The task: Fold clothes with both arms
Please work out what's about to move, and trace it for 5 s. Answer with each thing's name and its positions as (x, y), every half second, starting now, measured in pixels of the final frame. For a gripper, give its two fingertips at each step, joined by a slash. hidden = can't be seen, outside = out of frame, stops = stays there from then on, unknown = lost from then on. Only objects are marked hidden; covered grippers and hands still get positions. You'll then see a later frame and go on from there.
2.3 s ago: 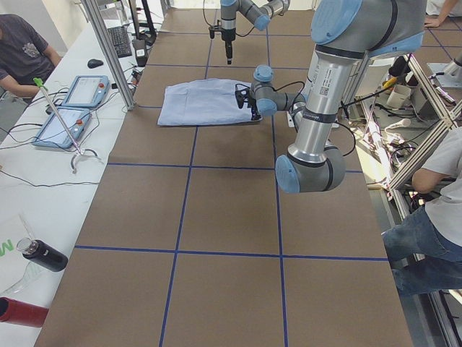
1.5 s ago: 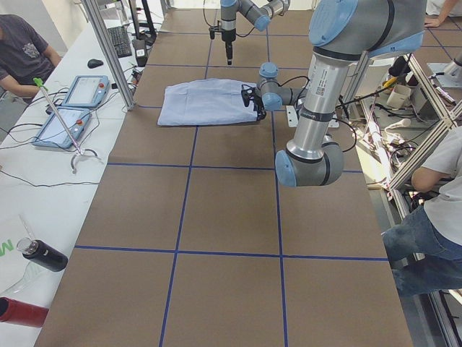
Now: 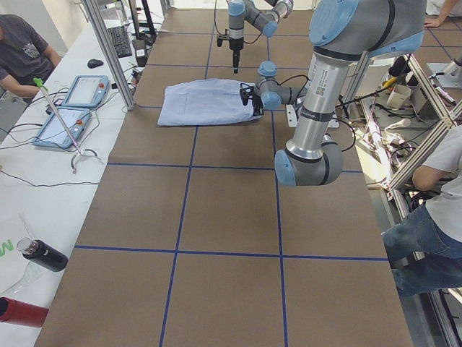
robot's right gripper: (236, 73)/(237, 66) (247, 88)/(251, 80) (249, 93)/(255, 85) (249, 94)/(256, 86) (251, 96)/(258, 88) (253, 96)/(260, 88) (255, 97)/(261, 89) (255, 97)/(262, 89) (256, 97)/(261, 91) (256, 94)/(257, 93) (255, 91)/(255, 91)

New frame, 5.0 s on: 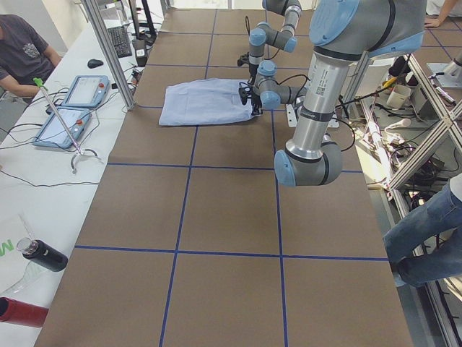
light blue shirt: (209, 103) (219, 101) (228, 99) (231, 99) (232, 100) (231, 100) (227, 100) (224, 101) stops
robot's left gripper: (253, 115)/(253, 115) (256, 108)/(256, 108) (267, 104)/(267, 104) (284, 96)/(284, 96) (271, 90)/(271, 90) (240, 87)/(240, 87) (218, 98)/(218, 98) (208, 103)/(208, 103) (206, 103)/(206, 103) (200, 109)/(199, 98) (197, 117)/(195, 103)
robot's right gripper: (255, 91)/(255, 91) (259, 89)/(259, 89) (276, 82)/(276, 82) (284, 75)/(284, 75) (264, 66)/(264, 66) (243, 65)/(244, 65) (224, 74)/(224, 74) (213, 81)/(213, 81) (210, 84)/(210, 84) (205, 85)/(210, 81) (202, 81)/(210, 75)

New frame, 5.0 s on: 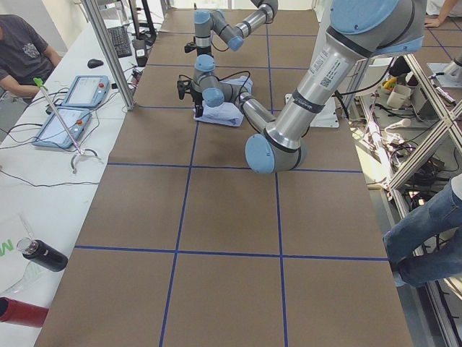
robot's left gripper: (197, 117)/(195, 102) (191, 124)/(192, 109) (167, 153)/(174, 137) (159, 213)/(173, 194) (163, 253)/(179, 230) (176, 273)/(191, 248) (183, 268)/(193, 242) (195, 250)/(201, 224) (201, 245)/(204, 219) (209, 253)/(212, 228) (209, 255)/(213, 229)
robot's right gripper: (202, 82)/(210, 76) (201, 67)/(206, 62) (197, 42)/(200, 36) (206, 19)/(205, 13) (218, 9)/(217, 4) (226, 11)/(225, 5) (227, 11)/(228, 6) stops

